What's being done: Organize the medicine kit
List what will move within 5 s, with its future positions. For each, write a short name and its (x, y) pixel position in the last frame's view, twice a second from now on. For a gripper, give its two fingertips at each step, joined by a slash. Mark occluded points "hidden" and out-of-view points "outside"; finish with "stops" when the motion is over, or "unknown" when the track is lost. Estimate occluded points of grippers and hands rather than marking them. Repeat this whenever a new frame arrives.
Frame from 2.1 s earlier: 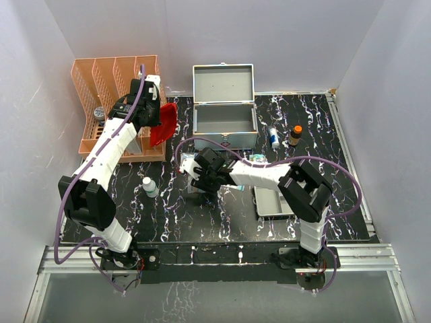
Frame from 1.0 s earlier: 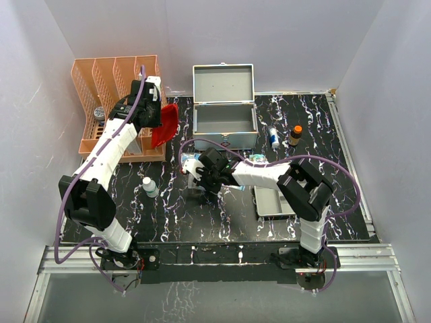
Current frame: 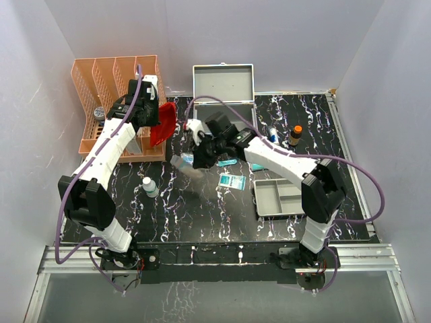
red fabric pouch: (162, 124) (163, 121) (165, 118) (166, 115) (165, 114) (164, 113) (164, 112) (164, 112) (166, 111) (168, 113) (169, 114)
clear bag of beige gauze: (187, 167) (183, 151) (179, 135) (174, 119) (172, 113) (170, 112) (170, 105) (170, 105) (170, 110) (170, 116) (172, 116)
robot's left gripper: (153, 120)/(154, 120) (154, 119)/(154, 119) (155, 115)/(155, 115) (155, 112)/(156, 112) (155, 112)/(156, 112) (156, 112)/(157, 112) (158, 112)/(158, 112) (159, 112)/(160, 112) stops
robot's right gripper: (193, 167)/(194, 166) (191, 152)/(192, 151) (186, 128)/(187, 127) (178, 120)/(178, 120) (174, 115)/(175, 114) (172, 113)/(172, 113) (172, 99)/(173, 99) (171, 100)/(171, 100) (172, 107)/(172, 107) (175, 113)/(176, 114) (174, 108)/(174, 108)

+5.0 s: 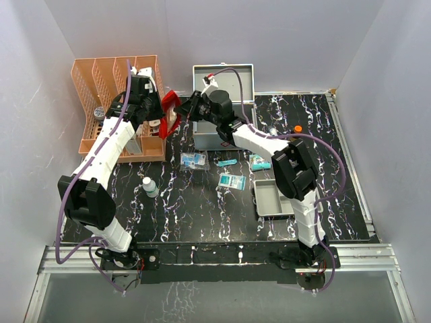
robot's right gripper: (174, 109)/(175, 109) (170, 105)/(171, 105) (169, 109)/(169, 109) (164, 125)/(165, 125) (171, 121)/(175, 122) (173, 124)/(178, 124) (171, 120)/(172, 120) (171, 113)/(172, 113) (172, 113)/(173, 113) (179, 117)/(180, 117) (181, 115)/(182, 115)

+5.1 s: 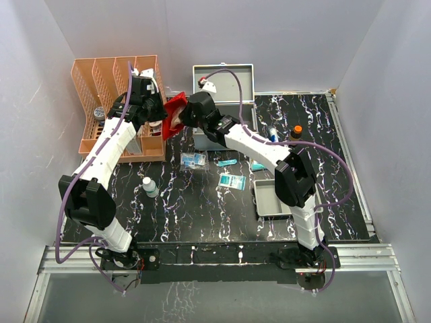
red fabric pouch: (174, 116) (176, 115) (177, 115) (168, 120) (163, 123) (168, 122) (174, 121) (177, 120) (181, 120) stops
clear bag of beige gauze: (178, 118) (179, 116) (181, 114) (174, 121) (170, 125) (174, 126) (178, 126) (181, 127) (184, 127) stops
robot's left gripper: (165, 114)/(166, 113) (166, 114)/(167, 114) (166, 114)/(167, 114) (168, 115)/(168, 115) (167, 115)/(168, 115) (167, 115)/(168, 115) (169, 116)/(170, 116) (172, 118)/(173, 118) (176, 118)/(177, 118) stops
robot's right gripper: (181, 115)/(183, 115) (184, 109)/(186, 109) (188, 111)/(189, 111) (179, 113)/(180, 113) (169, 131)/(170, 131) (164, 128)/(168, 130) (174, 109)/(182, 111) (183, 116)/(190, 117) (192, 120)/(198, 121) (190, 120)/(193, 120) (187, 123)/(195, 124)

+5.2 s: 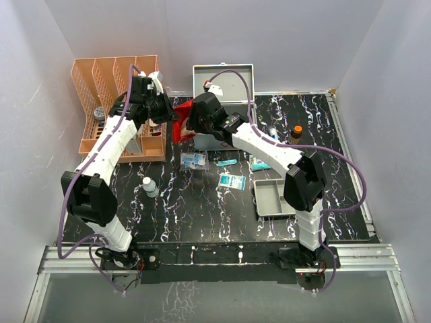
red fabric pouch: (183, 121) (179, 123) (177, 124) (181, 122) (185, 121) (183, 122) (178, 124) (174, 125) (171, 124) (184, 122) (189, 122)
robot's right gripper: (189, 124)/(198, 125) (187, 126)/(193, 127) (183, 133)/(186, 133) (185, 118)/(193, 119) (192, 114)/(200, 115) (191, 125)/(199, 126) (190, 126)/(202, 128) (183, 133)/(194, 134) (178, 134)/(179, 134) (189, 125)/(195, 126) (222, 122)/(230, 124)

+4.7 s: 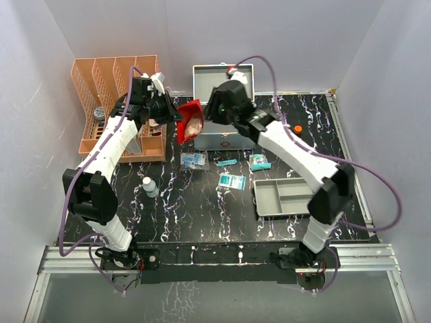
robot's right gripper: (204, 113)/(211, 114) (223, 129)/(232, 131) (227, 157)/(237, 157) (228, 175)/(238, 170) (224, 170)/(233, 163) (226, 153)/(238, 148) (248, 144)/(261, 142) (253, 151)/(267, 149) (255, 156)/(269, 154) (253, 158)/(267, 156) (253, 161)/(268, 160)

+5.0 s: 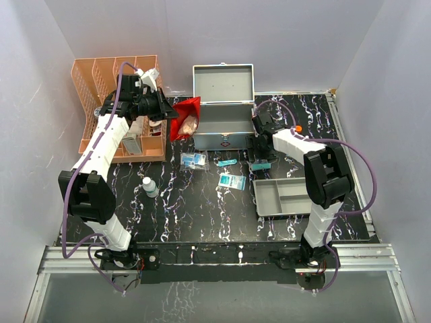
teal and white packet: (259, 162) (260, 161) (261, 165) (253, 143) (209, 121) (186, 120) (183, 110) (186, 114) (185, 112) (184, 120) (184, 122)
robot's right gripper: (253, 161)/(268, 159) (254, 162)/(265, 161) (260, 165)/(262, 165) (256, 147)/(258, 147) (208, 118)/(210, 118) (184, 120)/(185, 121) (182, 109)/(183, 110) (187, 113)/(188, 114) (185, 109)/(191, 113) (191, 109)/(198, 112) (197, 106)/(206, 109)

